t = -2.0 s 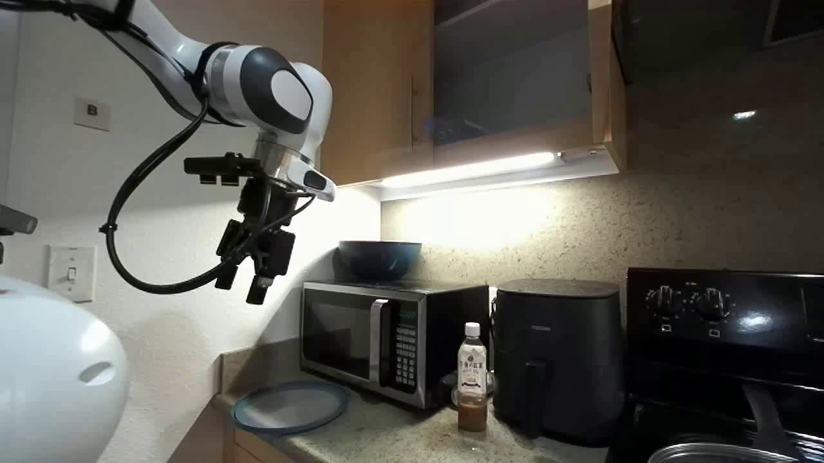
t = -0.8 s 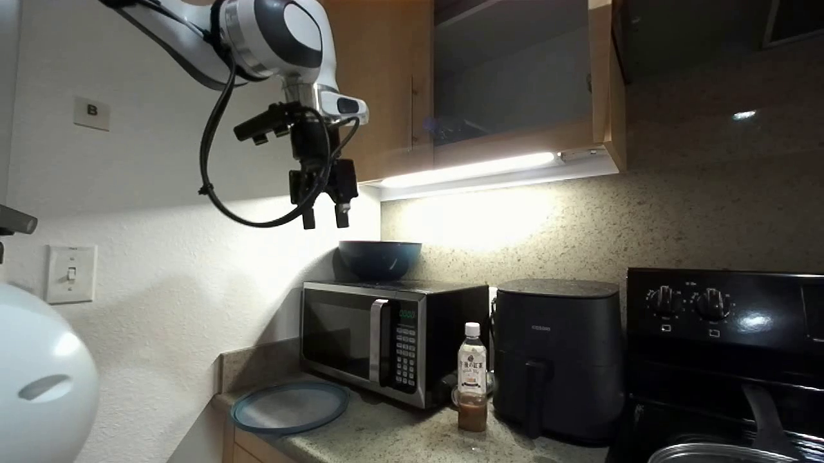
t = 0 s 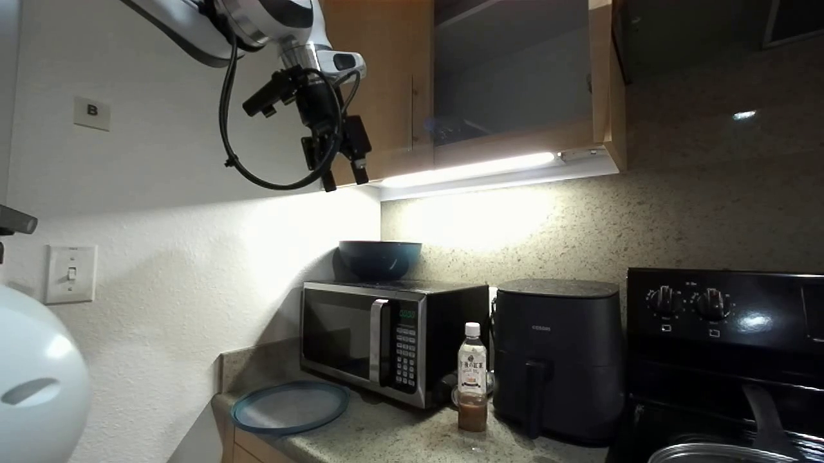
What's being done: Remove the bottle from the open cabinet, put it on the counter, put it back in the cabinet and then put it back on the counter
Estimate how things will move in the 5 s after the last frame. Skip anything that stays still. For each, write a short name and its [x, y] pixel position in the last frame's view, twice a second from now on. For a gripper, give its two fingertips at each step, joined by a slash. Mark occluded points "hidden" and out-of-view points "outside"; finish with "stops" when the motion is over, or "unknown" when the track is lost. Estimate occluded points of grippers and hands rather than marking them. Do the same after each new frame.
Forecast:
gripper: [365, 182]/[336, 190] [420, 127]/[392, 139] [427, 115]/[399, 127] [439, 104]/[411, 116] [448, 106]/[419, 116] [441, 113]/[412, 122] [438, 118]/[410, 125] [448, 116]/[419, 123] [453, 117]/[428, 123] [453, 120]/[441, 122] [457, 119]/[446, 122]

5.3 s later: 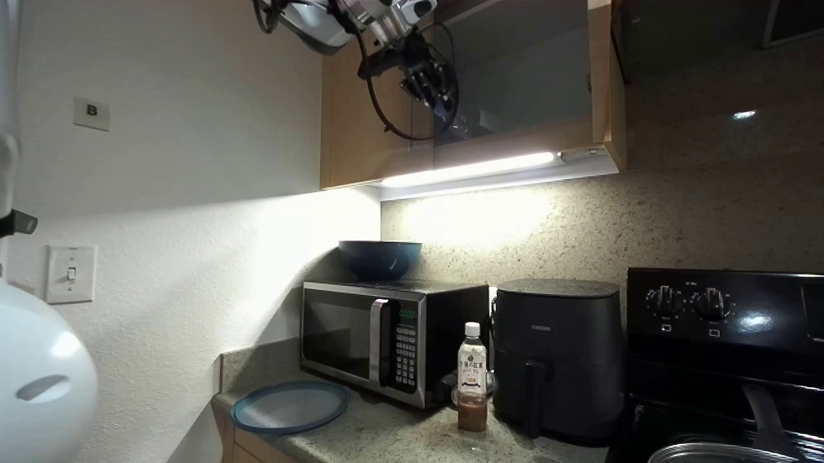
clear plastic bottle with blue cap: [467, 122] [454, 119] [440, 115] [424, 118] [402, 150] [379, 183] [374, 200] [382, 242] [396, 268] [413, 279] [418, 288]
gripper: [450, 108]/[440, 112] [433, 82]/[423, 86] [423, 73]/[414, 77] [388, 88]/[379, 91] [364, 116]/[355, 115] [356, 145]/[347, 143] [353, 152]/[344, 151] [356, 181]/[348, 182] [363, 208]/[355, 210] [395, 225]/[386, 224] [393, 229]/[385, 227]

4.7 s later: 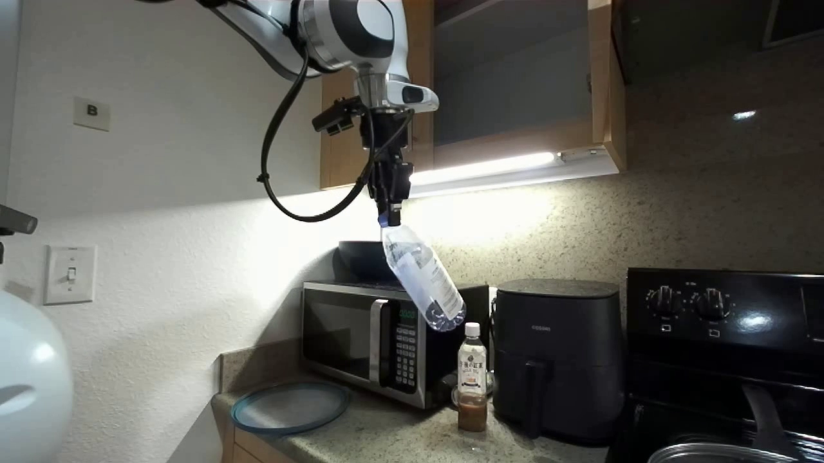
clear plastic bottle with blue cap: [422, 277] [414, 298] [409, 338] [405, 362] [405, 379] [406, 395] [411, 399] [415, 396] stops
gripper: [395, 226]/[387, 224] [391, 245]/[382, 243] [397, 283]/[389, 280] [394, 301]/[386, 298] [400, 313]/[391, 310] [403, 329]/[395, 325] [409, 333]/[400, 329] [419, 338]/[402, 330] [426, 333]/[404, 322] [430, 329]/[407, 318] [433, 326]/[410, 316]

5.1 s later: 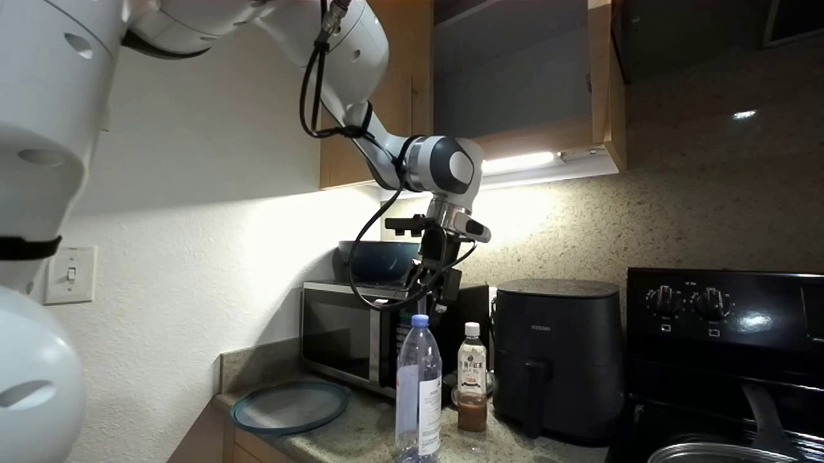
clear plastic bottle with blue cap: [418, 395] [417, 396] [418, 396] [418, 396] [422, 395] [429, 349] [434, 270] [437, 211] [442, 198] [446, 111] [456, 49]
gripper: [433, 325]/[410, 314] [422, 330]/[399, 320] [429, 335]/[408, 329] [423, 340]/[413, 337] [421, 341]/[412, 339] [427, 297]/[418, 297] [416, 215]/[408, 214] [413, 176]/[404, 174] [415, 167]/[406, 164] [410, 85]/[400, 84] [430, 37]/[418, 36]

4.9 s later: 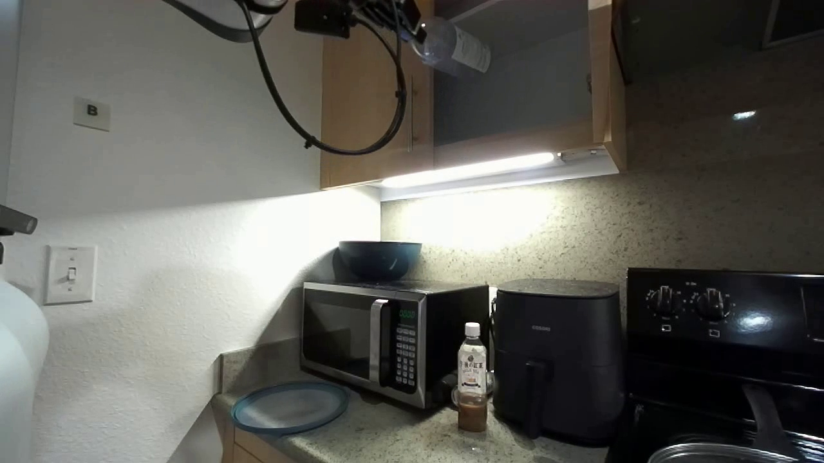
clear plastic bottle with blue cap: [449, 46] [475, 59] [489, 89] [490, 96] [495, 105] [497, 111] [496, 114] [496, 117] [501, 102] [505, 79] [505, 67]
gripper: [422, 40]/[410, 38] [450, 52]/[437, 51] [467, 79]/[456, 76] [468, 84]/[457, 82] [483, 101]/[472, 97] [498, 109]/[488, 105] [484, 132]/[474, 128] [480, 138]/[470, 134] [484, 129]/[474, 125] [482, 70]/[471, 69] [480, 88]/[469, 86]

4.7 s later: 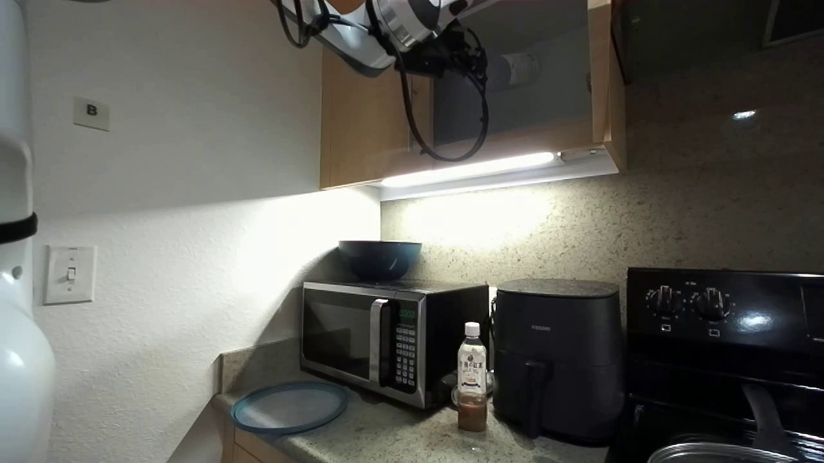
clear plastic bottle with blue cap: [505, 69] [505, 65] [494, 71] [467, 95] [445, 111] [436, 107] [414, 120] [411, 129] [408, 138] [381, 171] [374, 191]
gripper: [484, 82]/[473, 80] [476, 84]/[465, 83] [476, 65]/[465, 65] [456, 86]/[445, 85] [419, 102]/[409, 100] [413, 99]/[402, 98] [385, 101]/[375, 100] [384, 113]/[374, 111] [378, 121]/[369, 119] [347, 154]/[339, 149] [346, 159]/[339, 154]

